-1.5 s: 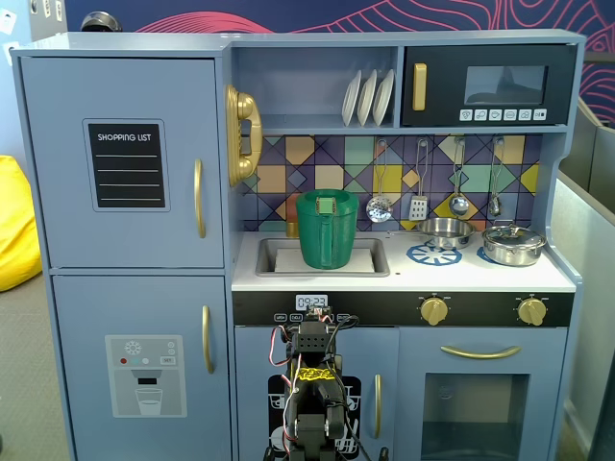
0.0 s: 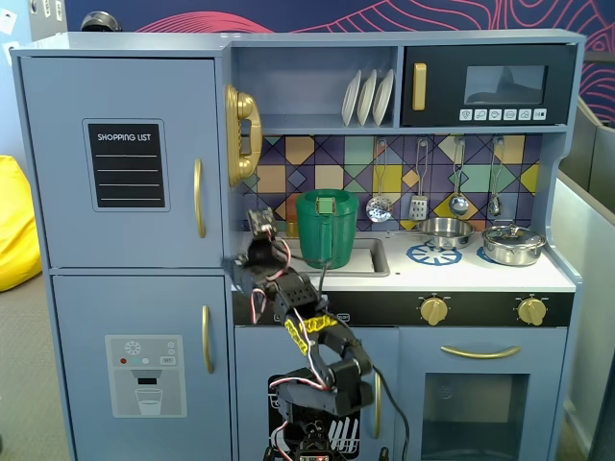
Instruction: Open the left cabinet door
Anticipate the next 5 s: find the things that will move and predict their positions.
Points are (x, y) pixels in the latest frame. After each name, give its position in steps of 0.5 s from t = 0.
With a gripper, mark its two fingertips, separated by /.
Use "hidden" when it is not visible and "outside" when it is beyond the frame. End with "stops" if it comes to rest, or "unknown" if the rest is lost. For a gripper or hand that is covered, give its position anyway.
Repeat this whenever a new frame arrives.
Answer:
blue cabinet door with shopping list: (127, 163) (127, 163) (127, 163) (123, 167) (119, 171) (120, 170) (111, 173) (88, 181) (80, 183) stops
gripper: (236, 253)/(231, 255) (217, 208)/(202, 211) (200, 201)/(184, 206) (158, 206)/(146, 214) (170, 209)/(159, 217) (240, 209)/(228, 215) (224, 219)/(215, 225) (149, 233)/(143, 239) (277, 254)/(268, 256) (319, 373)/(312, 372) (320, 405)/(316, 404)

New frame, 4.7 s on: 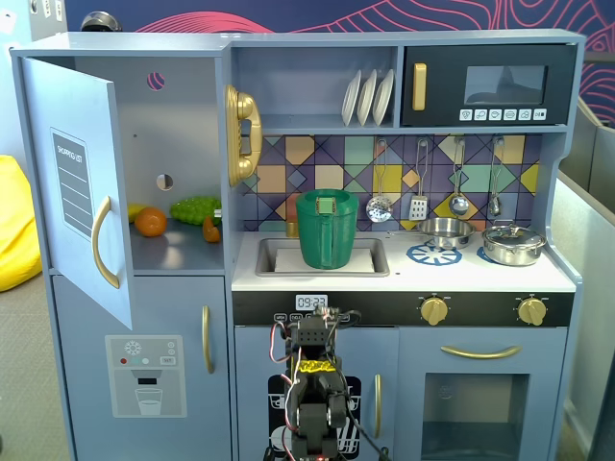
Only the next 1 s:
gripper: (320, 399)/(312, 398) (320, 407)/(319, 407) (322, 408)/(321, 408)

